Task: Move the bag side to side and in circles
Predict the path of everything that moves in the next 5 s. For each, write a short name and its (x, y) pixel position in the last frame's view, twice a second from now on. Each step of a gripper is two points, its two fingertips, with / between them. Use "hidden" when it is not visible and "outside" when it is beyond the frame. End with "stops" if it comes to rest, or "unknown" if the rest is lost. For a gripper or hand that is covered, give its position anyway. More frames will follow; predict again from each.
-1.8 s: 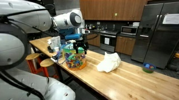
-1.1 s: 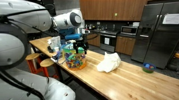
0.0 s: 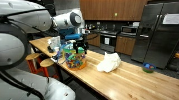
gripper: (86, 55)/(78, 54) (86, 55)/(78, 54) (87, 54)/(79, 54) (97, 51)/(89, 51) (106, 50)/(99, 50) (107, 50)/(100, 50) (105, 50)/(99, 50) (106, 50)/(100, 52) (107, 51)/(101, 52) (106, 52)/(100, 53) (109, 53)/(103, 55)

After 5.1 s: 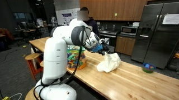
white cloth tote bag: (109, 63) (109, 63) (109, 63) (110, 64) (111, 65) (114, 69) (117, 75) (121, 80) (123, 85) (120, 84) (113, 78)
gripper: (109, 53)/(104, 55) (110, 53)/(104, 55) (110, 54)/(105, 56) (109, 55)/(107, 56) (109, 57)/(109, 57) (112, 60)/(112, 60) (116, 64)/(115, 64) (119, 70)/(119, 70) (121, 75)/(121, 75) (120, 76)/(119, 76) (109, 65)/(109, 65)

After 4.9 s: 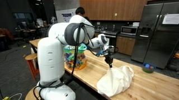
white cloth tote bag: (116, 81) (108, 72) (110, 69) (116, 70) (124, 75) (130, 81) (122, 79) (117, 74) (112, 70) (108, 65) (115, 69)
gripper: (112, 68)/(112, 68) (105, 61)/(105, 61) (107, 58)/(107, 58) (115, 59)/(115, 59) (125, 64)/(125, 64) (129, 69)/(129, 69) (118, 68)/(118, 68) (109, 61)/(109, 61) (105, 56)/(105, 56) (107, 55)/(107, 55) (116, 60)/(116, 60)

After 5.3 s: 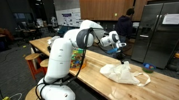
white cloth tote bag: (122, 74) (126, 77) (123, 72) (117, 68) (109, 66) (105, 66) (103, 70) (105, 76) (113, 85) (122, 89) (127, 87)
gripper: (123, 64)/(123, 64) (127, 66)/(127, 66) (123, 60)/(123, 60) (113, 56)/(113, 56) (105, 55)/(105, 55) (101, 57)/(101, 57) (99, 62)/(99, 62) (101, 67)/(101, 67) (110, 76)/(109, 76) (118, 80)/(118, 80) (125, 76)/(125, 76)

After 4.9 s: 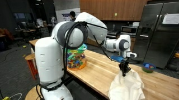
white cloth tote bag: (126, 87) (129, 84) (127, 78) (123, 73) (119, 71) (114, 69) stops
gripper: (124, 76)/(124, 76) (127, 72)/(127, 72) (125, 67)/(125, 67) (119, 62)/(119, 62) (114, 59)/(114, 59) (106, 65)/(104, 65) (103, 70)/(99, 70) (103, 70)/(98, 70) (108, 66)/(103, 66) (116, 58)/(110, 58) (117, 59)/(112, 59)

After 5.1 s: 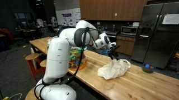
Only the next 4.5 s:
white cloth tote bag: (114, 69) (114, 69) (110, 68) (105, 67) (100, 66) (104, 69) (110, 73) (116, 77) (113, 72) (110, 66)
gripper: (118, 60)/(113, 59) (118, 62)/(115, 61) (112, 61)/(112, 61) (104, 59)/(104, 59) (99, 59)/(99, 59) (101, 64)/(101, 64) (105, 69)/(105, 69) (115, 70)/(115, 70) (120, 66)/(120, 66) (111, 59)/(111, 59)

